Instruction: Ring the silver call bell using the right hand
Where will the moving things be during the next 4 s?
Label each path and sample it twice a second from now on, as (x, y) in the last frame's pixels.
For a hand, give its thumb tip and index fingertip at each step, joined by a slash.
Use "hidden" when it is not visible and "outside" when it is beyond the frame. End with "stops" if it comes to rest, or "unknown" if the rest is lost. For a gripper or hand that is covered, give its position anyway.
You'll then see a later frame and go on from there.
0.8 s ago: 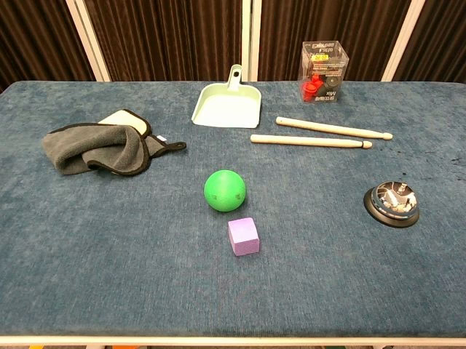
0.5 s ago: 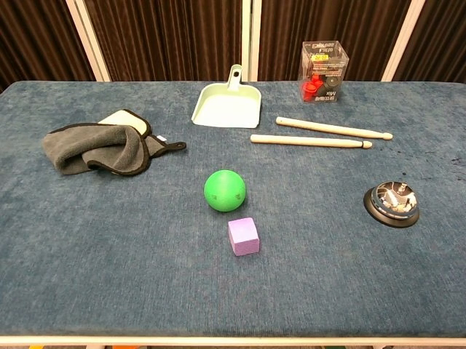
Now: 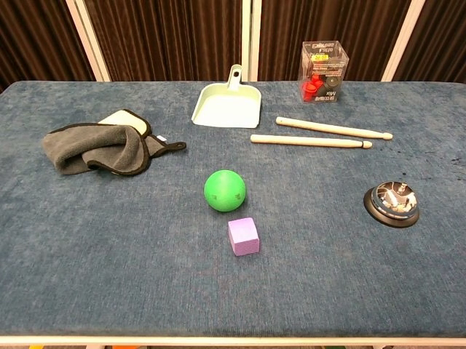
black robot hand: outside outside (465, 182)/(457, 158) (459, 200)/(426, 172) (448, 212)/(402, 180) (443, 214)/(397, 181) (444, 215)/(398, 182) (446, 207)/(401, 173) (453, 167)/(410, 133)

